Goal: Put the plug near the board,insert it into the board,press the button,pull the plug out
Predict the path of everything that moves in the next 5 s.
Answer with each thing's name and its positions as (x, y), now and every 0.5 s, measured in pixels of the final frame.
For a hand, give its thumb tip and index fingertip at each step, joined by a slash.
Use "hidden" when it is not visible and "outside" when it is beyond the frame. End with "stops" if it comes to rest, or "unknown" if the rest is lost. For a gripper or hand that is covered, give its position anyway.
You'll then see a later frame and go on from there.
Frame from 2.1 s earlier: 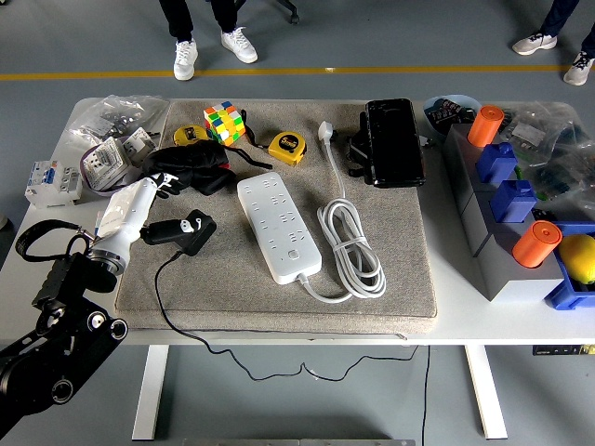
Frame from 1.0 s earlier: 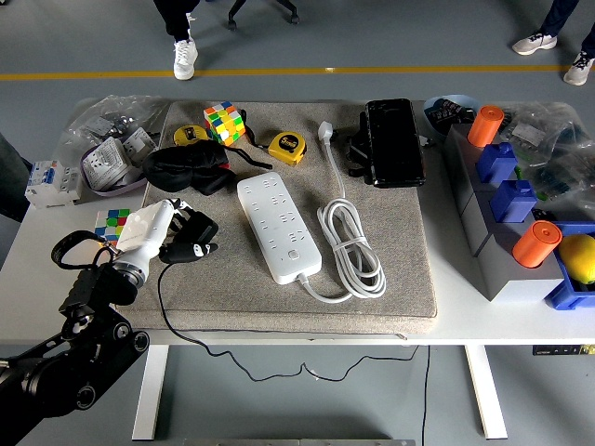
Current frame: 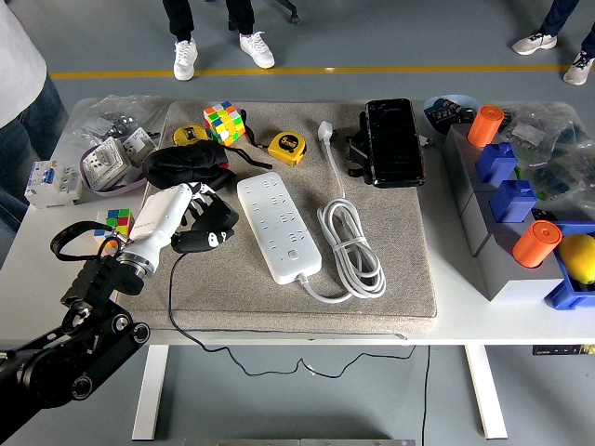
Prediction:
black power adapter plug: (216, 224) (244, 221) (251, 218) (249, 220) (246, 225) stops
left robot hand: (233, 231)/(218, 201) (260, 233)/(249, 198) (266, 232)/(259, 196) (264, 235)/(257, 199) (261, 239)/(255, 203) (258, 242)/(253, 205) (259, 244)/(253, 206) (261, 236)/(253, 195) (261, 228)/(248, 185) (255, 242)/(240, 203) (258, 249)/(242, 212)
human hand: outside (104, 67)/(120, 79) (162, 54)/(177, 68) (214, 107)/(231, 128) (255, 151)/(274, 168) (257, 156)/(273, 180) stops

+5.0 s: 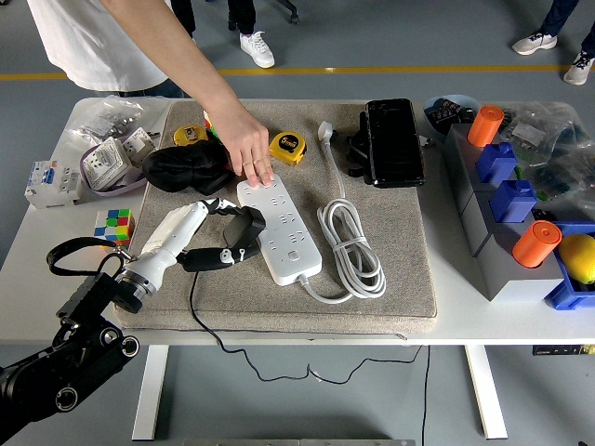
black power adapter plug: (244, 229) (244, 228) (250, 222) stops
left robot hand: (258, 249)/(242, 212) (263, 251)/(248, 215) (275, 249)/(258, 206) (285, 245)/(270, 203) (289, 243)/(276, 204) (295, 243)/(282, 204) (305, 253)/(295, 216) (301, 281)/(303, 248) (291, 292)/(306, 250) (288, 298)/(304, 251) (286, 300)/(303, 253)

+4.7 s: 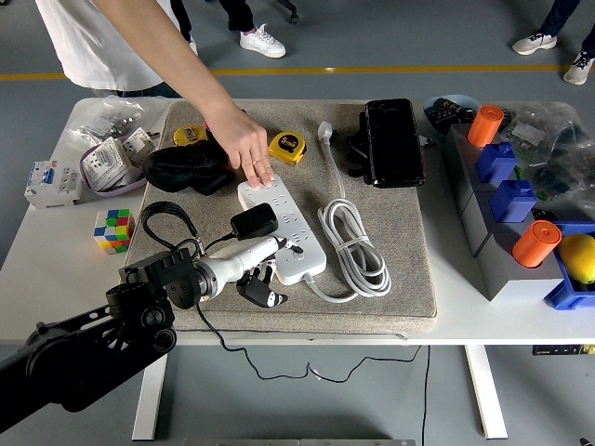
left robot hand: (287, 298)/(303, 251) (285, 302)/(304, 255) (286, 295)/(303, 247) (296, 254)/(298, 217) (278, 202)/(268, 179) (250, 182)/(241, 163) (242, 181)/(233, 163) (261, 190)/(252, 170) (299, 233)/(295, 202) (302, 277)/(310, 236) (291, 297)/(305, 253)

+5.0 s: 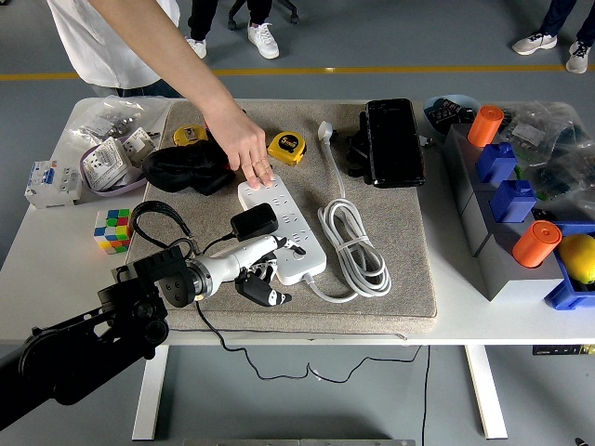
black power adapter plug: (254, 223) (254, 223) (254, 223) (254, 223) (254, 223) (254, 223) (254, 223) (254, 222) (256, 220) (256, 210) (230, 209)
left robot hand: (291, 297)/(305, 253) (288, 299)/(304, 256) (287, 300)/(303, 257) (303, 264)/(312, 228) (301, 235)/(296, 199) (287, 233)/(277, 191) (276, 236)/(262, 195) (270, 232)/(257, 199) (271, 227)/(257, 200) (272, 216)/(256, 190) (245, 214)/(229, 189)
human hand: (258, 158)/(274, 180) (258, 158)/(274, 180) (258, 158)/(274, 180) (258, 158)/(274, 180) (258, 158)/(274, 180) (258, 158)/(274, 180) (258, 158)/(274, 180) (258, 158)/(274, 180) (257, 158)/(274, 180) (257, 158)/(274, 180) (191, 94)/(205, 115)

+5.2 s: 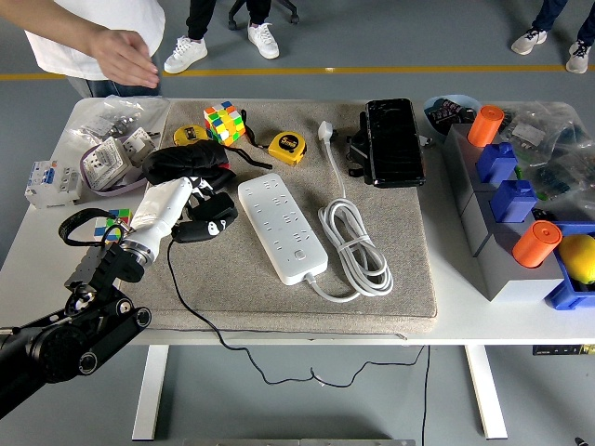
black power adapter plug: (215, 214) (212, 224) stops
left robot hand: (230, 218)/(213, 193) (228, 229)/(211, 204) (225, 234)/(209, 203) (218, 209)/(196, 177) (176, 164)/(164, 155) (135, 168)/(131, 149) (125, 164)/(115, 141) (119, 156)/(113, 137) (119, 156)/(113, 137) (111, 171)/(108, 147) (109, 175)/(106, 151)
right robot hand: outside outside outside outside (573, 444)/(572, 434) (573, 444)/(573, 435) (567, 441)/(571, 427) (559, 442)/(569, 418) (556, 440)/(566, 416) (556, 440)/(563, 421) (559, 440)/(562, 426)
human hand: (147, 51)/(158, 72) outside (6, 9)/(15, 8) outside outside outside outside outside outside outside outside

